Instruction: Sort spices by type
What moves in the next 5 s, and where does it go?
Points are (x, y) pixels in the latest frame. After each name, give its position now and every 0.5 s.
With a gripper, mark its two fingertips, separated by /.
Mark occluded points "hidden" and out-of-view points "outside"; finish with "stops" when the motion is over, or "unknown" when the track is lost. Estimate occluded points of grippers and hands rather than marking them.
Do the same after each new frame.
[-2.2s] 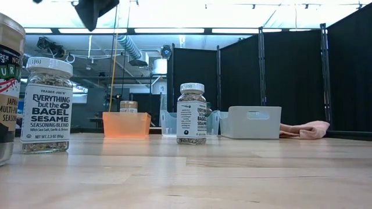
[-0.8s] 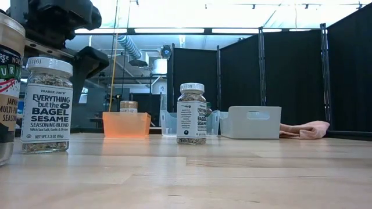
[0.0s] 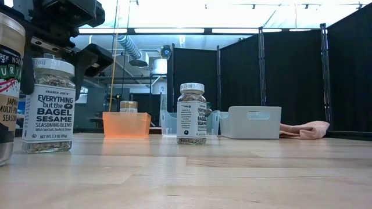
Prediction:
bagel seasoning jar with white lid: (49, 106) (49, 105) (55, 94) (72, 83) (93, 72) (136, 56) (174, 43) (191, 47) (204, 57) (214, 65) (224, 72)
robot's left gripper: (73, 100)/(31, 93) (71, 101)/(35, 93) (78, 90)/(47, 82) (90, 82)/(67, 73) (109, 70)/(91, 63) (153, 44)/(149, 38) (176, 33)/(179, 27) (192, 42)/(197, 37) (209, 48)/(216, 44) (228, 59)/(235, 57) (225, 63)/(232, 61)

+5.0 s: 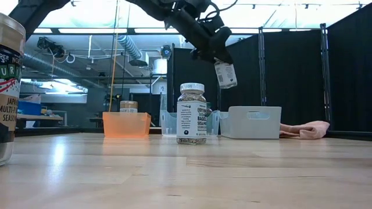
bagel seasoning jar with white lid: (224, 72) (230, 75) (236, 83) (242, 92) (239, 103) (235, 112) (234, 118) stops
robot's left gripper: (225, 63)/(232, 61) (227, 65)/(234, 62) (235, 75)/(242, 72) (244, 81)/(252, 80) (242, 89)/(248, 88) (237, 106)/(243, 107) (232, 109)/(238, 110) (236, 111)/(241, 113) stops

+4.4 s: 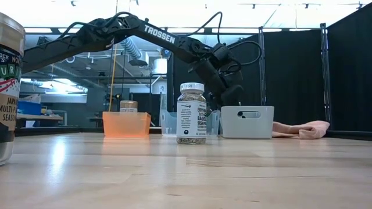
robot's left gripper: (236, 112)/(241, 114) (234, 110)/(243, 113) (235, 105)/(244, 108) (238, 90)/(247, 92) (243, 76)/(247, 70) (250, 96)/(248, 87) (249, 108)/(252, 105) (257, 99)/(263, 96) (238, 43)/(237, 28) outside (84, 3)/outside

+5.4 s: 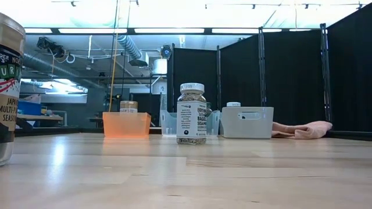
tan furikake seasoning jar: (7, 89) (7, 89) (7, 89) (6, 89) (5, 88) (5, 88) (5, 88) (5, 88) (6, 88) (10, 88) (15, 81)
robot's left gripper: outside outside outside (26, 23)/outside (38, 28)/outside (20, 46)/outside (17, 49)/outside (8, 68)/outside (8, 65)/outside (16, 65)/outside (25, 66)/outside

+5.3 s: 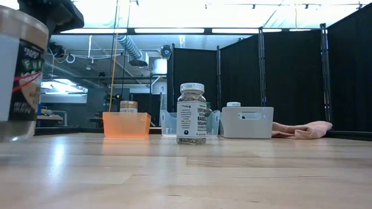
tan furikake seasoning jar: (17, 74) (55, 66) (91, 61) (119, 73) (126, 80) (128, 83) (129, 92) (129, 101) (130, 107) (130, 114) (131, 116)
robot's left gripper: (33, 59)/outside (57, 49)/(21, 25) (100, 51)/(94, 39) (120, 64)/(126, 60) (127, 69)/(139, 68) (122, 72)/(136, 71) (125, 81)/(139, 82) (125, 93)/(140, 94) (127, 99)/(142, 97) (125, 106)/(141, 104) (127, 109)/(142, 108)

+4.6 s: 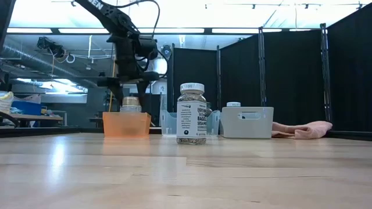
robot's left gripper: (125, 107)/(141, 106) (126, 109)/(143, 108) (124, 110)/(142, 109) (121, 102)/(139, 101) (134, 77)/(147, 64) (154, 52)/(158, 28) (155, 48)/(156, 21) (155, 48)/(156, 22) (155, 48)/(156, 22) (154, 49)/(155, 25) (154, 50)/(156, 27)
robot's right gripper: outside outside outside outside outside outside (327, 9)/(299, 35) outside/(346, 51) outside/(356, 70) outside/(367, 87) outside

